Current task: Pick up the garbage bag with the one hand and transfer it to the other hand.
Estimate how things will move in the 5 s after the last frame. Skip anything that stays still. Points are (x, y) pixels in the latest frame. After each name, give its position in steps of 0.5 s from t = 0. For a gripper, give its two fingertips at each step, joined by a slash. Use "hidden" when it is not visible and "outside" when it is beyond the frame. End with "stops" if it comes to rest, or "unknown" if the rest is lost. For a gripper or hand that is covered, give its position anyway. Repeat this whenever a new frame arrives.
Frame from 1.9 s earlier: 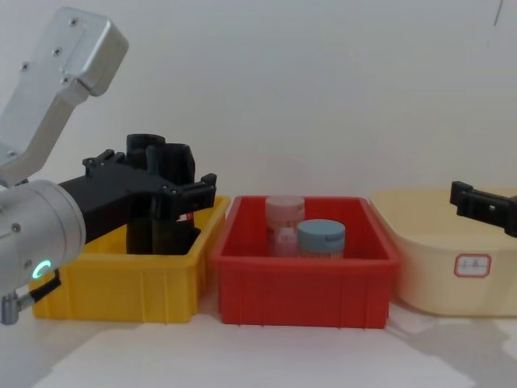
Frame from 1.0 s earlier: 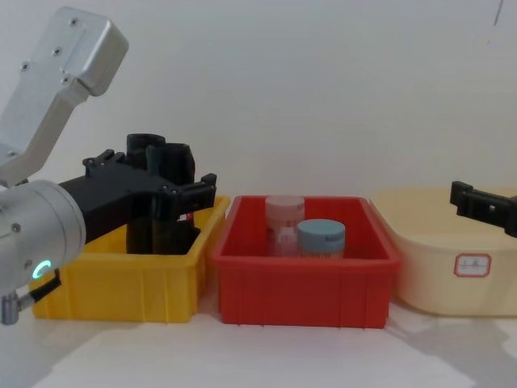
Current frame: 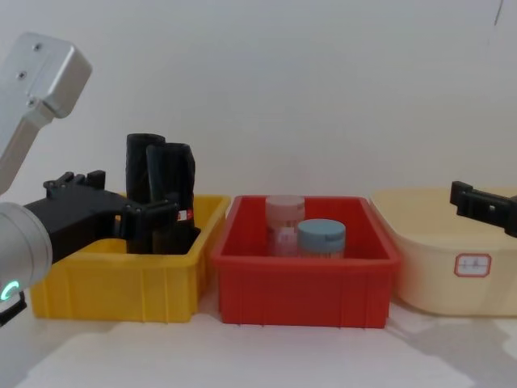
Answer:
black garbage bag roll: (173, 221) (173, 221) (173, 221) (173, 221) (179, 210) (193, 192) (235, 146) (278, 99) (318, 94) (359, 99) (406, 105)
robot's left gripper: (109, 177)/(178, 200) (121, 179)/(187, 198) (136, 179)/(198, 195) (158, 182)/(215, 197) (178, 178)/(212, 187) (184, 156)/(212, 164) (209, 92)/(235, 103) (278, 53)/(304, 65) (328, 53)/(354, 62) (360, 61)/(387, 68) (408, 63)/(436, 68)

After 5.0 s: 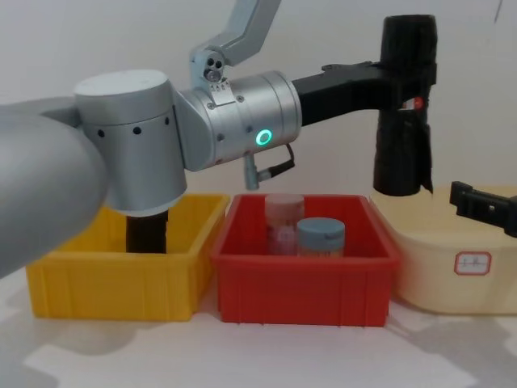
black garbage bag roll: (406, 105) (415, 107) (424, 109) (425, 110) (426, 110) (426, 110) (425, 110) (424, 110) (428, 112) (439, 103) (468, 93)
robot's left gripper: (408, 63)/(436, 68) (422, 65)/(451, 68) (426, 67)/(454, 70) (427, 68)/(456, 71) (427, 68)/(456, 71) (427, 67)/(456, 70) (427, 67)/(456, 70) (427, 67)/(456, 70) (427, 68)/(456, 71) (417, 66)/(469, 71) (410, 66)/(476, 73)
robot's right gripper: (452, 185)/outside (452, 185)/outside (452, 185)/outside (427, 171)/(500, 160) (402, 168)/(474, 159) (386, 159)/(455, 153) (370, 154)/(437, 147) (363, 159)/(424, 153) (384, 163)/(419, 159) (394, 156)/(428, 156) (414, 140)/(448, 143)

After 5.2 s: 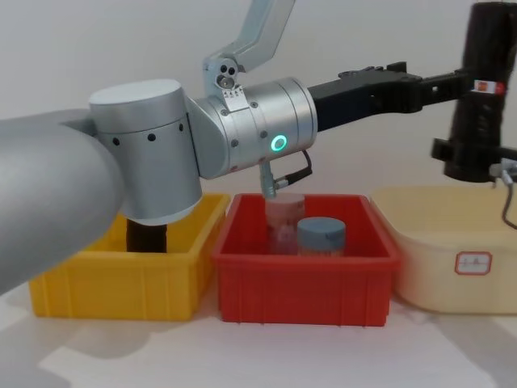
black garbage bag roll: (484, 91) (515, 121) (515, 226) hidden hidden hidden hidden hidden hidden hidden hidden
robot's left gripper: (410, 66)/(476, 73) (410, 66)/(476, 73) (410, 66)/(476, 73) (410, 66)/(476, 73) (405, 66)/(471, 73) (351, 63)/(417, 72) (255, 82)/(322, 92) (199, 108)/(267, 119) (183, 116)/(250, 126) (178, 119)/(246, 129) (176, 120)/(244, 130)
robot's right gripper: (436, 142)/(470, 145) (498, 148)/outside outside outside outside (486, 128)/outside (446, 154)/(513, 147) (417, 154)/(483, 147) (369, 159)/(434, 151) (316, 178)/(381, 166) (302, 196)/(366, 183)

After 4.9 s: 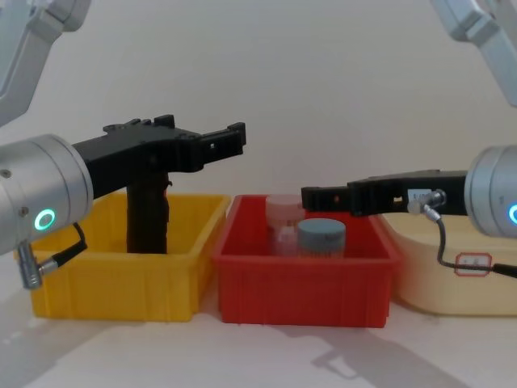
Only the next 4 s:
toothpick jar with blue lid: (321, 259) (321, 259) (321, 259) (321, 259) (321, 259) (321, 259) (321, 259) (325, 240) (366, 156)
robot's right gripper: (303, 192)/(368, 179) (295, 210)/(357, 196) (282, 221)/(344, 206) (279, 220)/(340, 206) (284, 218)/(344, 205) (283, 225)/(341, 211) (293, 228)/(331, 219) (299, 210)/(338, 203) (347, 116)/(387, 117)

